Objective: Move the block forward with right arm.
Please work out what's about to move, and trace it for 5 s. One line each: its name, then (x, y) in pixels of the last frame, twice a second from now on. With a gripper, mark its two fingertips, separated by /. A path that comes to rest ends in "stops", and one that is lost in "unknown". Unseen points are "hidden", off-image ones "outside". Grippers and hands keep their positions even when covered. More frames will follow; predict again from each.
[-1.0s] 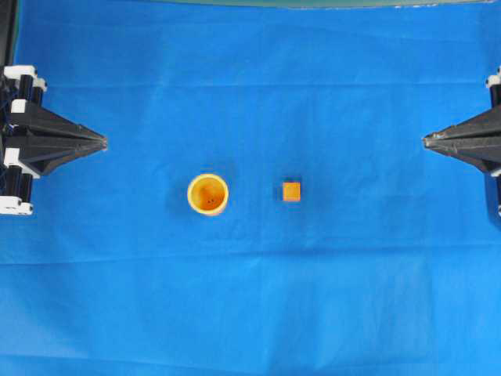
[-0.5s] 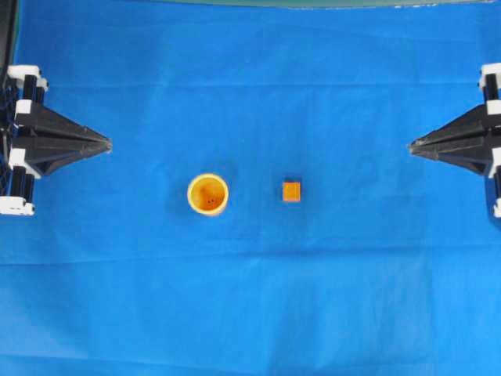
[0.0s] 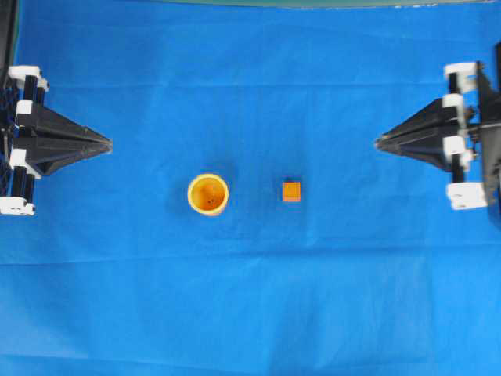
orange block: (291, 191) (291, 191) (291, 191) (291, 191) (291, 191) (291, 191) (292, 191) (292, 189) (301, 184) (314, 183) (322, 206)
robot's right gripper: (365, 159)/(365, 141) (303, 186)/(308, 139) (281, 191)/(285, 146) (279, 201)/(282, 155) (273, 220)/(275, 175) (271, 224)/(272, 179) (275, 224)/(276, 182) (275, 220)/(276, 187) (283, 209)/(285, 173) (296, 206)/(297, 166) (304, 236)/(302, 191)

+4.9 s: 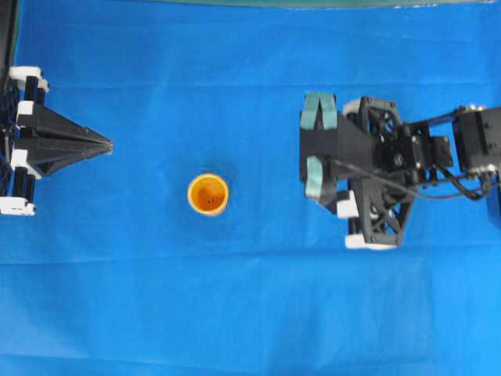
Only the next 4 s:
orange block: (319, 189) (327, 247) (331, 304) (318, 359) hidden hidden hidden hidden hidden
robot's right gripper: (301, 217)/(300, 173) (312, 281)/(304, 234) (319, 333)/(311, 283) outside/(294, 346) outside outside outside stops

